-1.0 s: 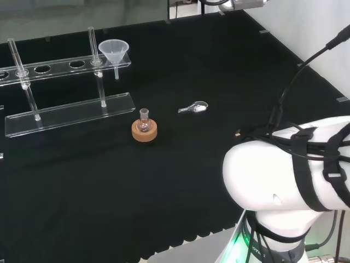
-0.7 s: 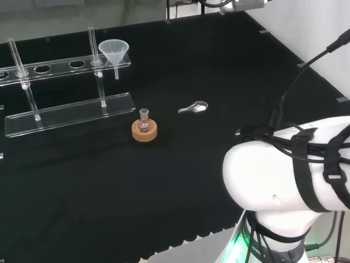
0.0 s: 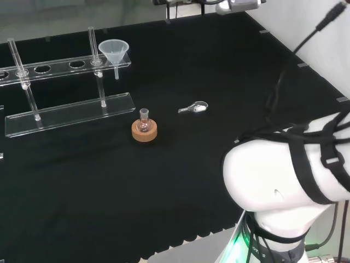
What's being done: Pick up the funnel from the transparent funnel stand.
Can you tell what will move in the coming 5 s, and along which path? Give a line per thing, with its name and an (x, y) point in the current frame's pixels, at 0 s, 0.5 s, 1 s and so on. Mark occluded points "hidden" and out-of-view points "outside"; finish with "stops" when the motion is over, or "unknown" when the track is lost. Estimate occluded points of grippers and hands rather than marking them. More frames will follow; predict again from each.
robot's hand: outside outside outside (100, 7) (92, 16) (92, 20) (96, 33) (92, 40) (94, 48) (106, 58) (107, 57)

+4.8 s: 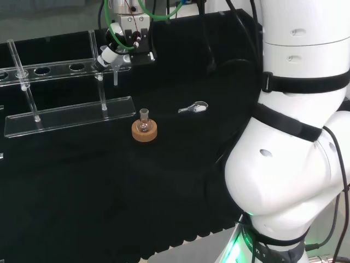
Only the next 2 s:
translucent plastic funnel: (115, 60) (115, 59) (115, 57) (114, 54) (113, 51)

